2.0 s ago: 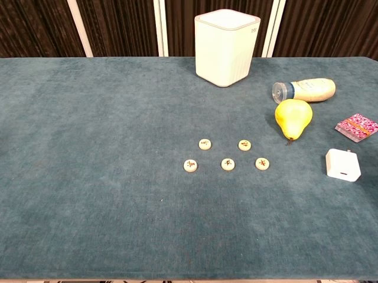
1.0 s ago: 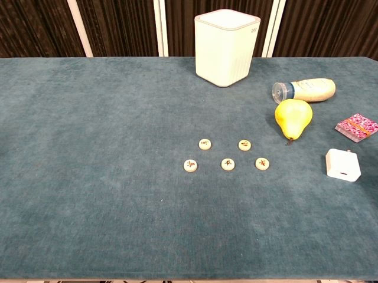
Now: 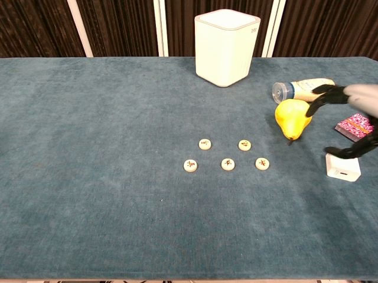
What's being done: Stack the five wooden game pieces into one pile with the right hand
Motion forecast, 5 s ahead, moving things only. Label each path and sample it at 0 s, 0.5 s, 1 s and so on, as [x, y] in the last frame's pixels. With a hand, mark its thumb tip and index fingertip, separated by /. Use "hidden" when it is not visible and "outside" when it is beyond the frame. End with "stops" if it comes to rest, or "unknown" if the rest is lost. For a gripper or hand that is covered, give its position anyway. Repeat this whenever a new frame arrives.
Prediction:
round wooden game piece: [262, 164] [262, 164] [262, 164] [262, 164] [262, 164] [263, 163] [264, 162] [261, 156] [238, 160] [226, 160] [231, 160]
right robot hand: [326, 150]/[308, 115] [286, 166]/[272, 141] [278, 173]/[269, 153] [270, 173]/[262, 156] [260, 171]/[255, 158] [263, 171]/[258, 158] [265, 169]/[260, 157] [262, 163]/[257, 151] [239, 168]/[233, 154] [227, 168]/[222, 155] [232, 168]/[227, 156]

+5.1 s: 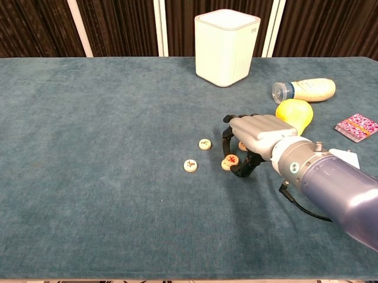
round wooden game piece: [190, 166] [190, 166] [190, 166] [190, 166] [190, 166] [190, 166] [190, 166] [190, 166] [189, 165] [195, 156] [209, 146]
right robot hand: [233, 168]/[227, 156] [230, 167]/[225, 154] [226, 168]/[219, 155] [213, 170]/[203, 154] [202, 174]/[193, 158] [194, 173]/[186, 157] [187, 175]/[179, 160] [191, 174]/[185, 161] [191, 173]/[185, 160] [197, 164]/[191, 151] [211, 154]/[205, 141]

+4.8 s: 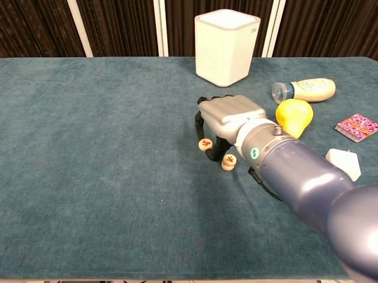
round wooden game piece: [206, 144] [215, 149] [223, 153] [229, 154] stops
right robot hand: [207, 152]/[201, 139] [217, 157]/[210, 144] [226, 159]/[219, 147] [231, 161]/[224, 149] [234, 163]/[227, 150] [234, 163]/[227, 152] [233, 164]/[224, 152] [237, 156]/[228, 141] [264, 139]/[251, 117] [260, 145]/[248, 122] [250, 151]/[242, 132]

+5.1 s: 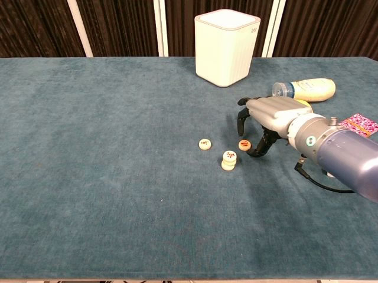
round wooden game piece: [245, 145] [245, 145] [245, 146] [245, 146] [245, 146] [244, 143] [237, 136] [233, 143] [232, 149] [231, 152] [231, 153]
right robot hand: [249, 152]/[241, 134] [245, 149]/[239, 137] [246, 150]/[242, 140] [246, 150]/[242, 140] [246, 151]/[242, 140] [245, 148]/[241, 137] [238, 141]/[233, 130] [235, 149]/[229, 137] [235, 155]/[228, 143] [233, 158]/[227, 146] [233, 159]/[227, 147]

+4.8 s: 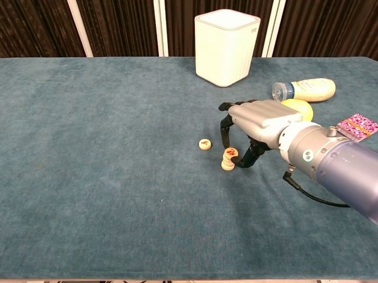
right robot hand: [233, 159]/[227, 147] [233, 158]/[227, 147] [233, 158]/[226, 146] [232, 157]/[224, 143] [238, 145]/[226, 125] [244, 132]/[228, 106] [224, 132]/[209, 109] [206, 139]/[194, 117] [203, 146]/[194, 127] [208, 147]/[201, 130] [208, 148]/[202, 132]

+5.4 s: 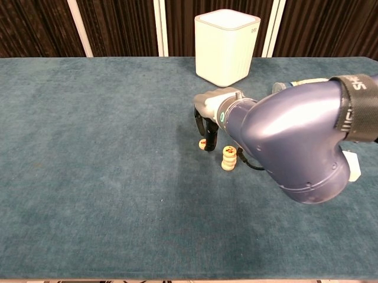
round wooden game piece: [205, 144] [205, 144] [205, 144] [206, 144] [206, 136] [220, 125] [234, 131] [230, 146] stops
right robot hand: [207, 149]/[203, 134] [205, 149]/[202, 136] [205, 150]/[202, 137] [206, 151]/[203, 139] [206, 142]/[203, 130] [221, 131]/[217, 118] [235, 138]/[231, 124] [231, 153]/[226, 140] stops

